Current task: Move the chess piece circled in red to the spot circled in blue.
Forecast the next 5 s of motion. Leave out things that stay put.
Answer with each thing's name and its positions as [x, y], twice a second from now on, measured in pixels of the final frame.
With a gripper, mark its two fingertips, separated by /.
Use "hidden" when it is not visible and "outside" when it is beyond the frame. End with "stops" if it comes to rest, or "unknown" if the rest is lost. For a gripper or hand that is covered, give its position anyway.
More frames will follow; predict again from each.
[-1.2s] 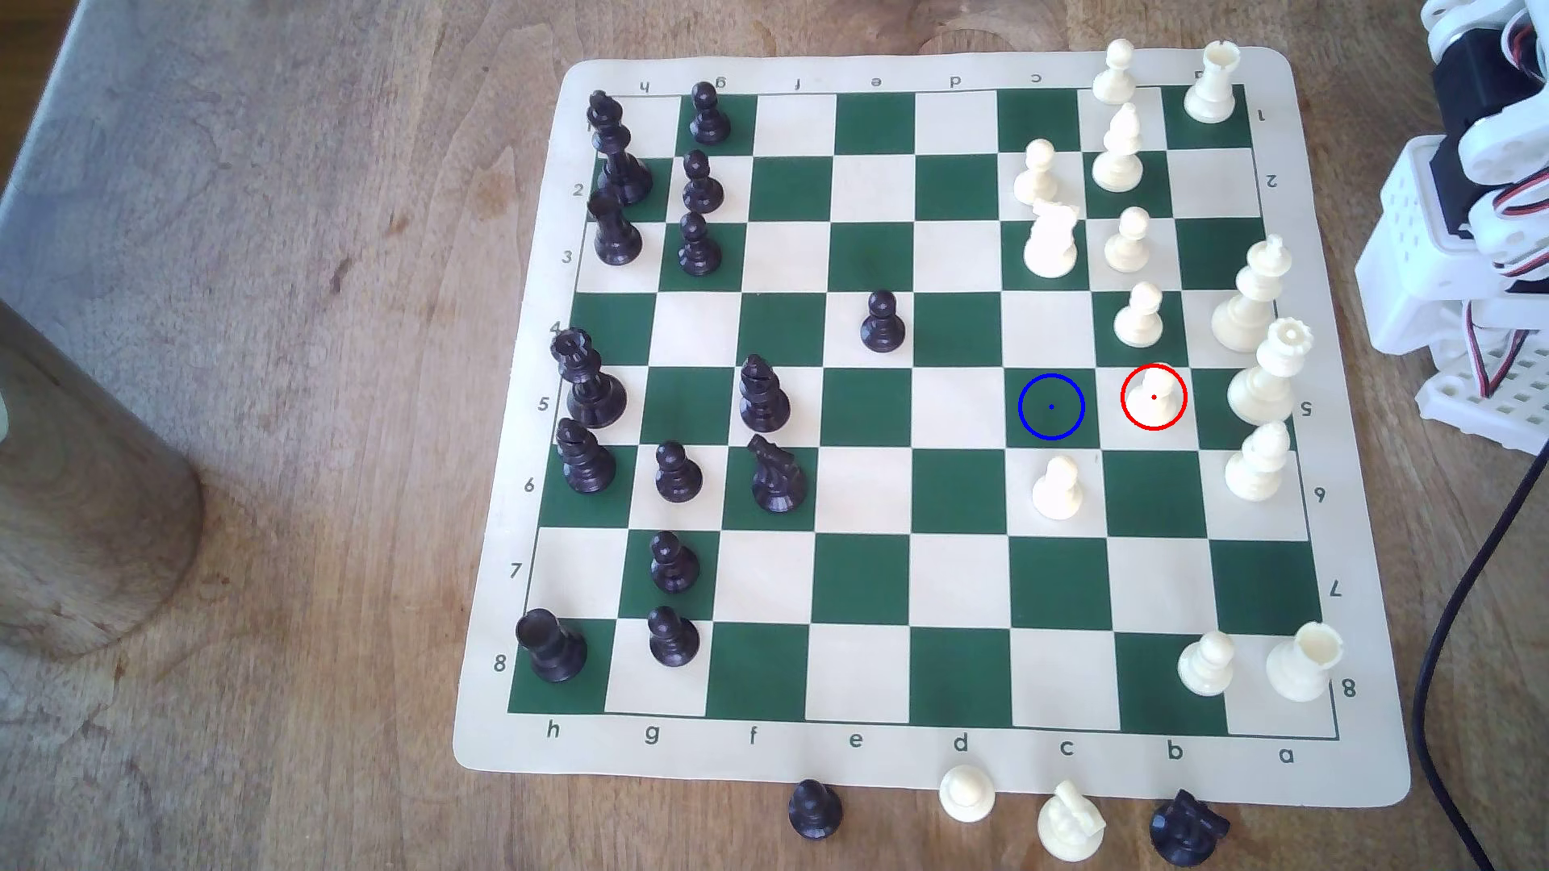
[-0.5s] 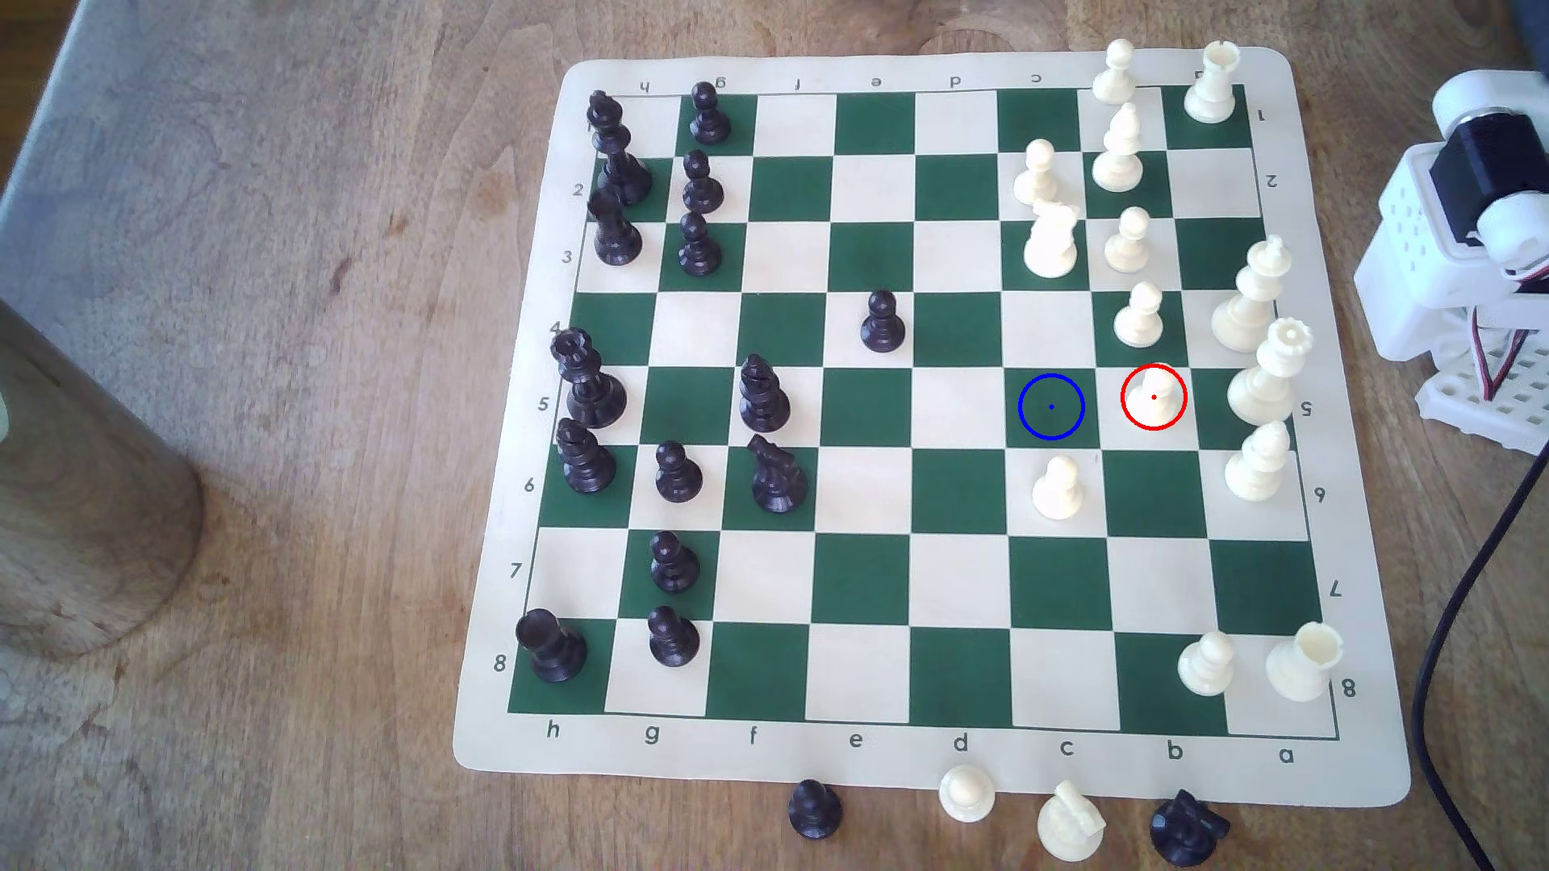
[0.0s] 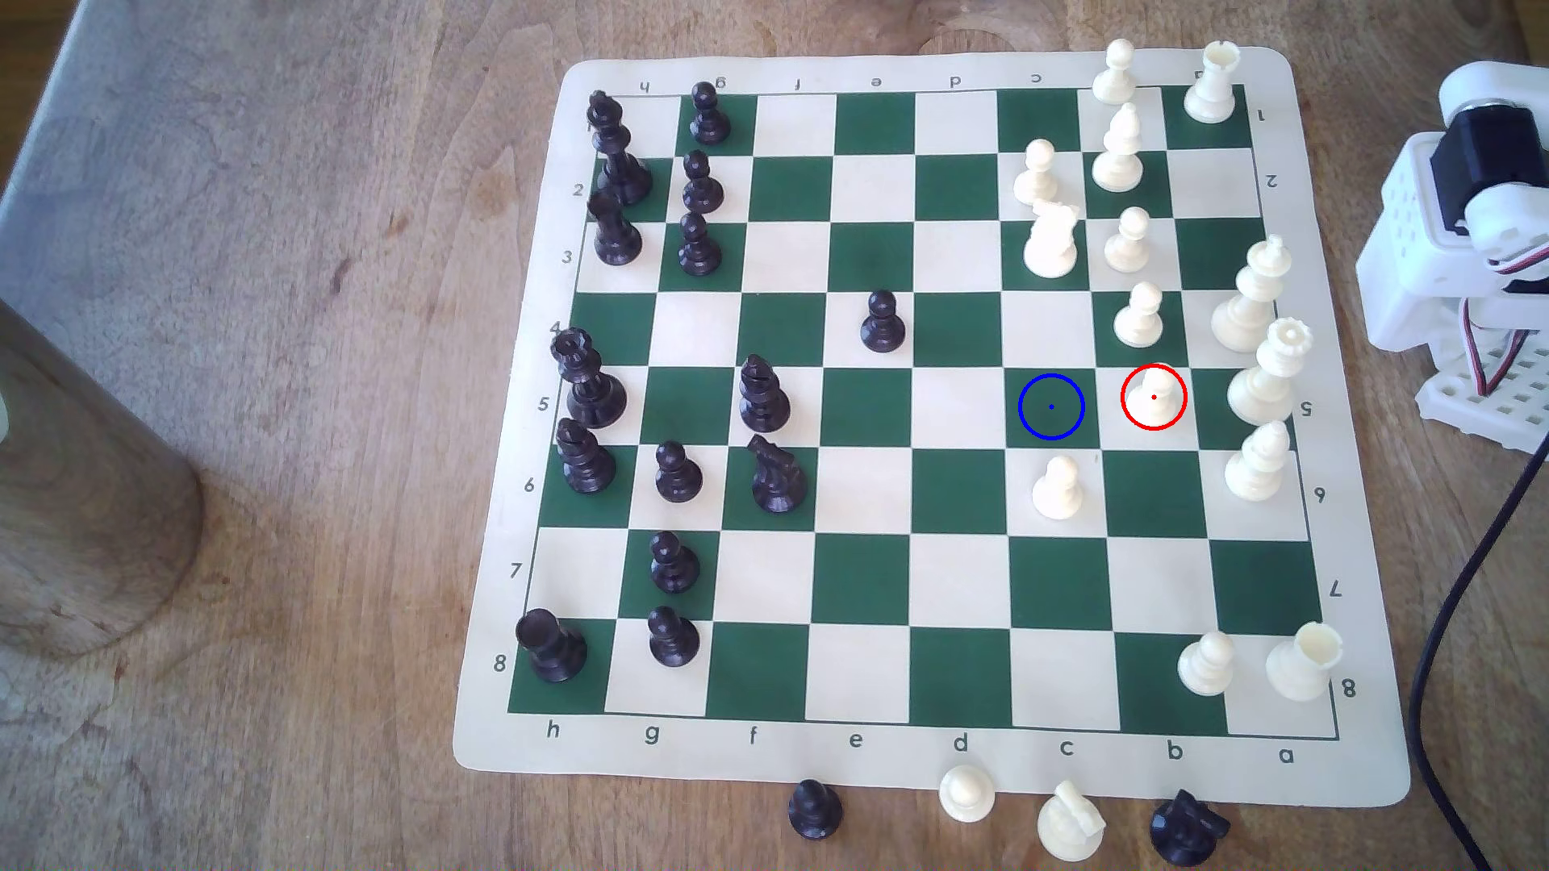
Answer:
white pawn: [1154, 392] [1154, 392] [1154, 392] [1154, 392] hidden hidden hidden [1153, 391] [1146, 383] [1124, 350] [1054, 371]
gripper: outside [1138, 99]/[1137, 88] [1198, 275]/[1199, 263] [1193, 319]/[1208, 262] [1158, 372]/[1174, 321] [1151, 413]/[1165, 367] [1135, 431]/[1147, 388] [1133, 414]/[1137, 403] [1129, 404]/[1132, 393] [1141, 360]/[1144, 348] [1033, 382]/[1038, 370]

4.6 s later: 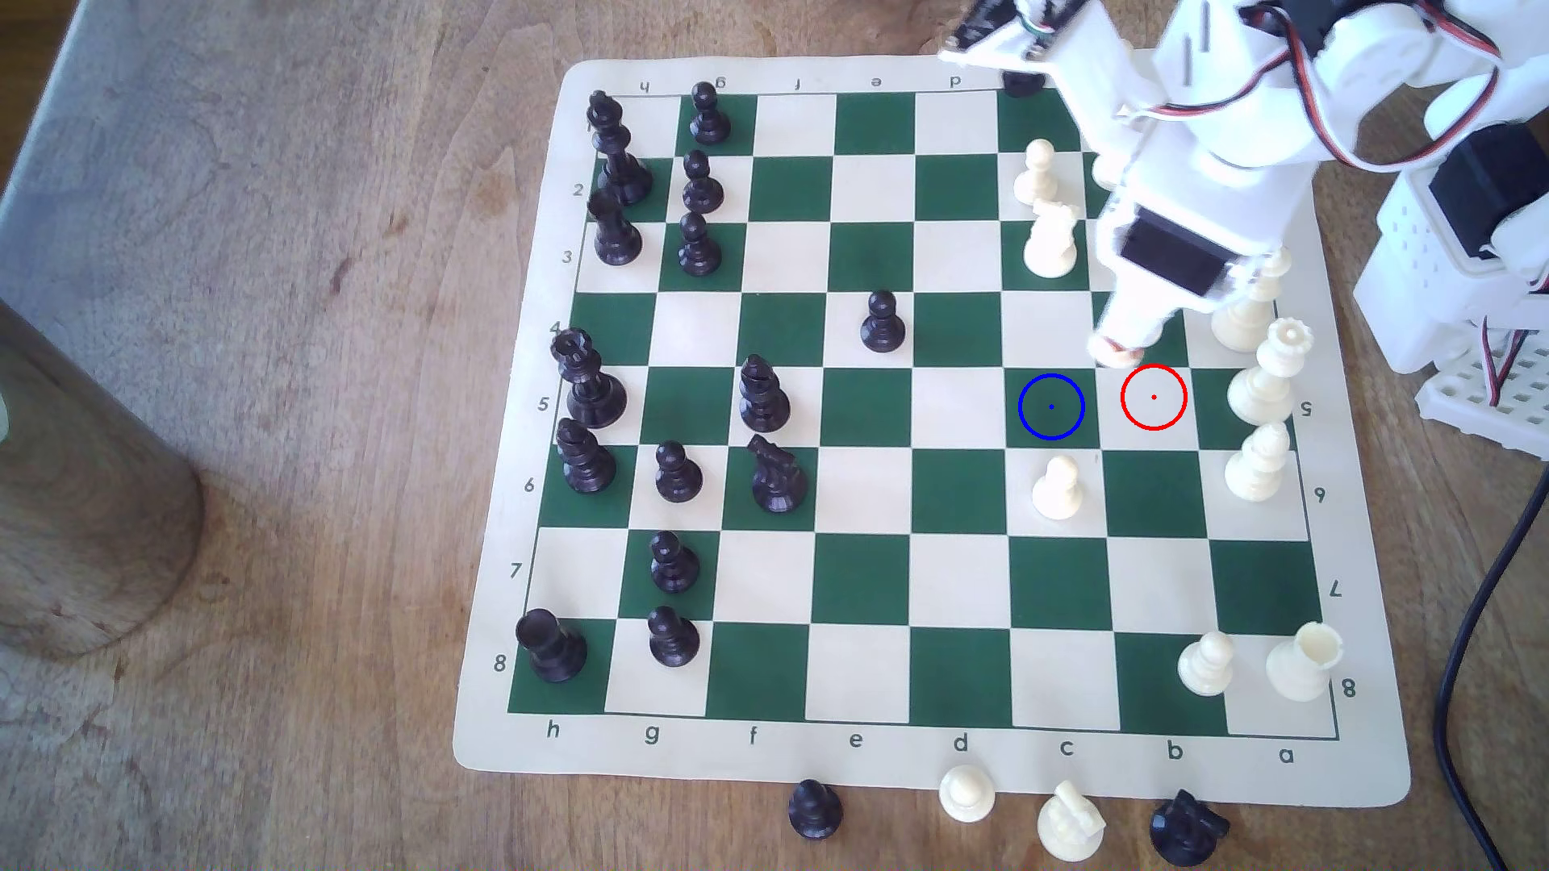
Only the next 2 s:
white pawn: [1118, 344] [1038, 377] [1046, 390] [1055, 394] hidden
gripper: [1113, 355]/[1117, 343] [1028, 392]/[1032, 380] [1034, 410]/[1037, 398] [1042, 417]/[1045, 405] [1072, 417]/[1085, 362]

